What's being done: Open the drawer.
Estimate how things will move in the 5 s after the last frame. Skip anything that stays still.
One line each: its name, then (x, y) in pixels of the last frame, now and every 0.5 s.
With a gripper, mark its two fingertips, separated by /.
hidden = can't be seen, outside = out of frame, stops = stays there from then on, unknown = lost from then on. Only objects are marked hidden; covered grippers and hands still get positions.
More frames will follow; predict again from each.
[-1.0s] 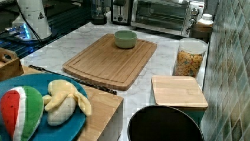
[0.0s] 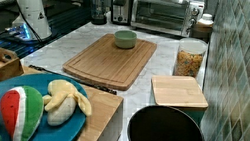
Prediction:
black robot gripper: outside outside (57, 31)/(82, 25) (62, 41)/(86, 33) (67, 53)/(90, 44) (69, 61)/(91, 51) (71, 69)/(91, 58) (72, 76)/(92, 64) (73, 79)/(92, 68) (66, 82)/(88, 72) (54, 83)/(80, 76)

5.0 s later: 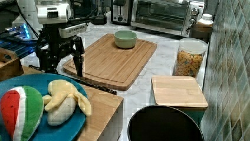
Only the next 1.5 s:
wooden drawer with black handle: (52, 103) (52, 102) (59, 96) (75, 80)
black robot gripper: (54, 83)/(80, 76) (57, 82)/(83, 76) (65, 76)/(91, 70) (84, 64)/(106, 59)

